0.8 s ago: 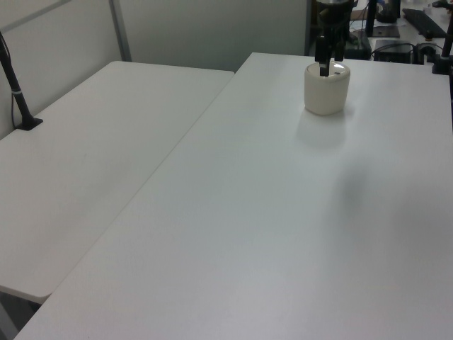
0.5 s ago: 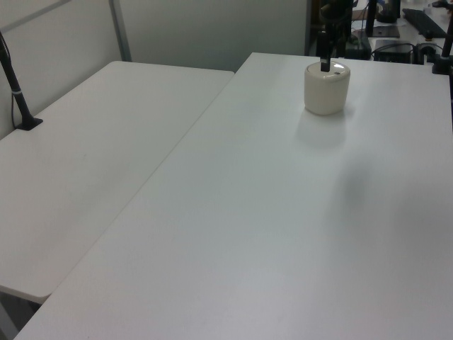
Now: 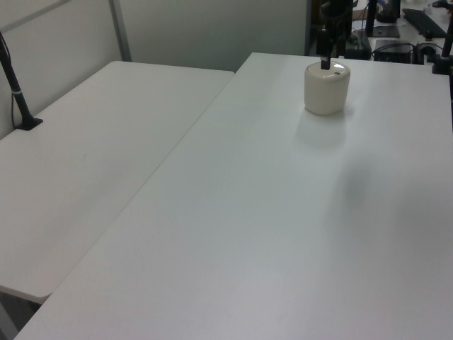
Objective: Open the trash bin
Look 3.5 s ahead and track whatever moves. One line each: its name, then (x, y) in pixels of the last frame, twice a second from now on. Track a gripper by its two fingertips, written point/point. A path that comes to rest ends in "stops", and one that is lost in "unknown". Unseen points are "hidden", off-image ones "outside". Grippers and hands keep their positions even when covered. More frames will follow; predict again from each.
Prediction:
white trash bin lid: (327, 69) (327, 69) (327, 69) (327, 69) (327, 69) (326, 67) (322, 57) (319, 52)
gripper: (340, 56)/(326, 69) (340, 48)/(335, 50) (336, 46)/(334, 46) (329, 67)/(327, 67) (330, 74)/(328, 75) (329, 74)/(328, 75) (324, 55)/(319, 57) (335, 56)/(326, 67)

